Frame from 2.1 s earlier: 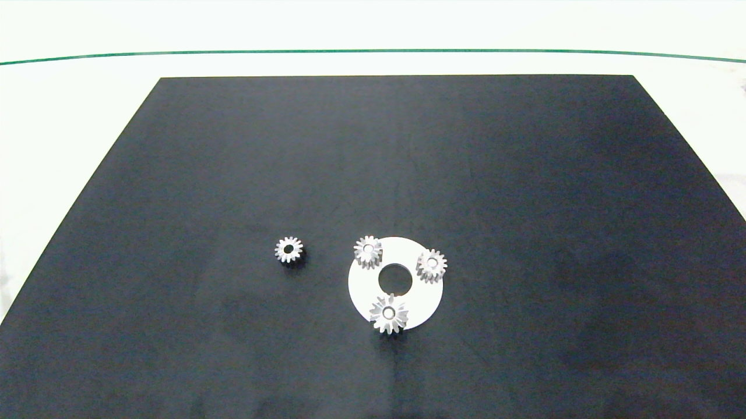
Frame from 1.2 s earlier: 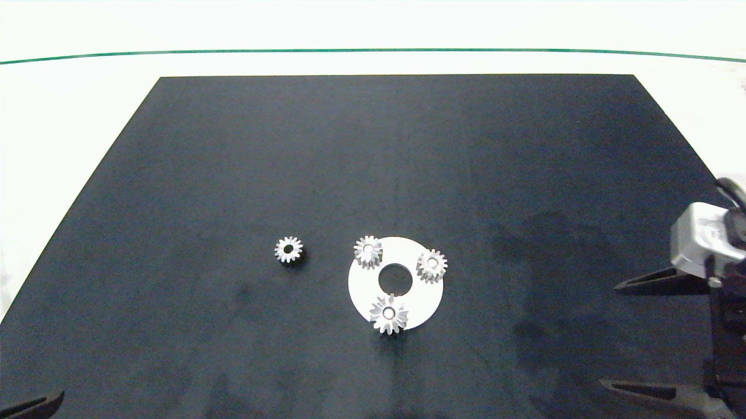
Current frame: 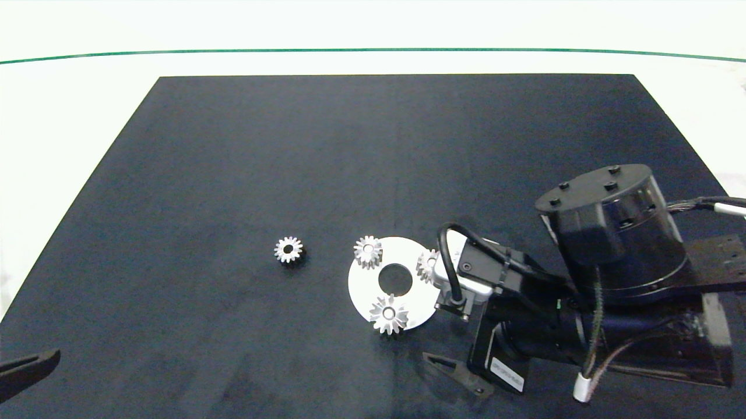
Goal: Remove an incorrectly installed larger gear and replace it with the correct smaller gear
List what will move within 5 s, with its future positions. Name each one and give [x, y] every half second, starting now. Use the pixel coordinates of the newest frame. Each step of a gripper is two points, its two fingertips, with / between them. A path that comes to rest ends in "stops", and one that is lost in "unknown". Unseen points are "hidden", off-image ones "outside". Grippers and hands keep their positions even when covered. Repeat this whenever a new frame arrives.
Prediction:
larger silver gear: [389, 315] [389, 315] [389, 315] [389, 316] [389, 317] [388, 316] [388, 315] [390, 316] [396, 308] [428, 269] [500, 235]
robot's left gripper: outside/[50, 354] outside/[44, 348] outside/[44, 349] outside/[44, 348] outside/[49, 346] outside/[52, 349] outside/[58, 347] [1, 281]/[64, 343] [7, 275]/[71, 335] outside/[45, 307] [2, 254]/[68, 304]
robot's right gripper: [427, 345]/[456, 267] [381, 354]/[412, 281] [375, 351]/[405, 285] [377, 337]/[403, 283] [380, 329]/[401, 286] [380, 322]/[396, 289] [383, 317]/[394, 295] [384, 315]/[393, 296] [386, 307]/[396, 288] [403, 281]/[415, 263] [487, 235]/[502, 223]

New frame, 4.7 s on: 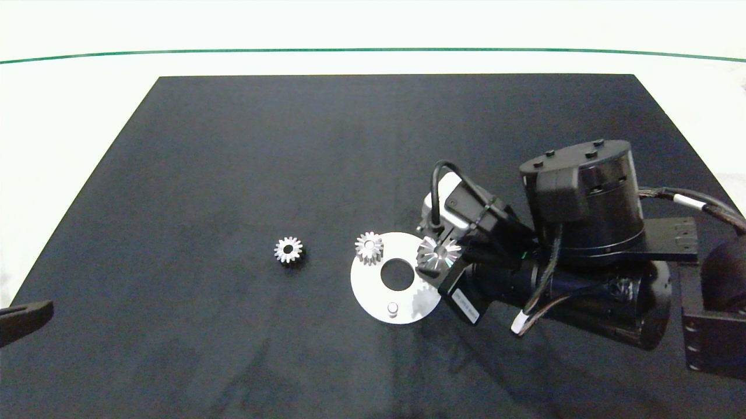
larger silver gear: [438, 256] [532, 224] [582, 214] [574, 224] [573, 229] [573, 234] stops
robot's left gripper: outside/[45, 306] [23, 253]/[92, 299] [87, 236]/[158, 271] [127, 231]/[197, 260] [143, 232]/[212, 260] [153, 235]/[220, 265] [190, 247]/[249, 288] [240, 224]/[293, 264] [251, 231]/[300, 271] [263, 231]/[310, 268] [266, 236]/[313, 272]
robot's right gripper: [424, 260]/[437, 243] [520, 225]/[537, 215] [574, 214]/[593, 208] [572, 221]/[590, 218] [542, 238]/[603, 226] [548, 245]/[611, 232] [575, 237]/[646, 224] [614, 238]/[695, 224] [636, 229]/[723, 216] [638, 233]/[725, 219] [637, 237]/[723, 223]

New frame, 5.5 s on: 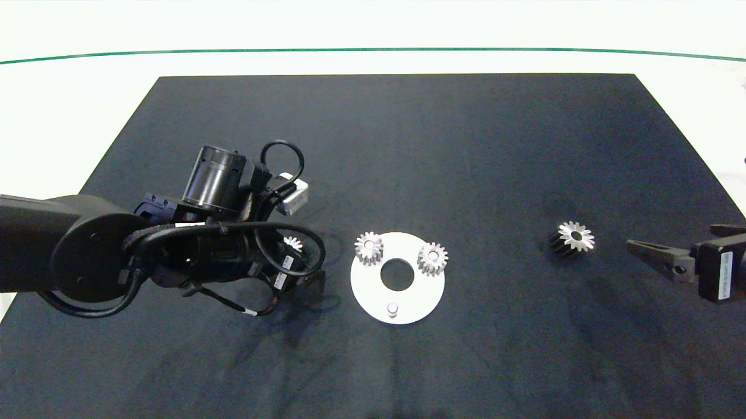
smaller silver gear: [289, 249] [289, 249] [290, 249] [291, 249] [292, 250] [292, 250] [290, 250] [291, 255] [309, 278] [329, 300] [379, 319]
robot's left gripper: [270, 237]/[317, 270] [274, 240]/[314, 266] [278, 241]/[311, 262] [282, 243]/[307, 259] [286, 245]/[304, 257] [290, 248]/[300, 255] [291, 248]/[298, 254] [284, 254]/[292, 260] [292, 284]/[302, 293] [329, 293]/[339, 303] [375, 306]/[384, 317]
robot's right gripper: [636, 240]/[722, 226] [636, 240]/[722, 226] [636, 241]/[722, 227] [636, 242]/[721, 229] [636, 242]/[722, 229] [637, 244]/[723, 231] [637, 244]/[723, 231] [638, 244]/[723, 231] [647, 246]/[735, 232] [666, 241]/outside [690, 253]/outside

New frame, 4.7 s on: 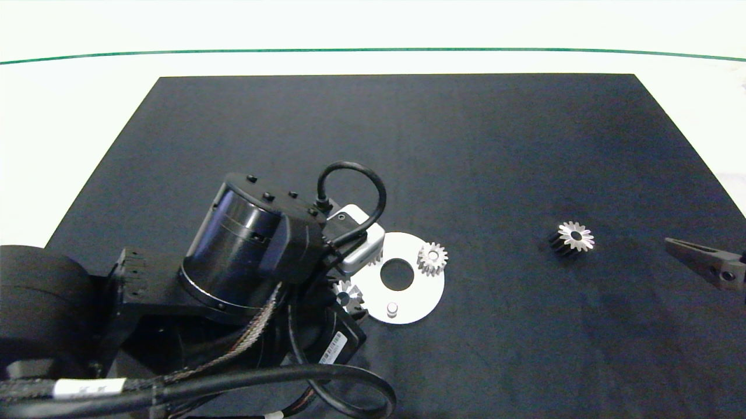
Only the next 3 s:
smaller silver gear: [346, 299] [393, 327] hidden hidden hidden hidden hidden
robot's left gripper: [346, 292]/[355, 302] [390, 309]/[399, 320] [407, 300]/[416, 311] [397, 295]/[405, 305] [391, 297]/[399, 307] [388, 299]/[396, 309] [368, 276]/[417, 335]
robot's right gripper: [675, 239]/outside [697, 252]/outside [709, 253]/outside [711, 255]/outside [709, 259]/outside stops

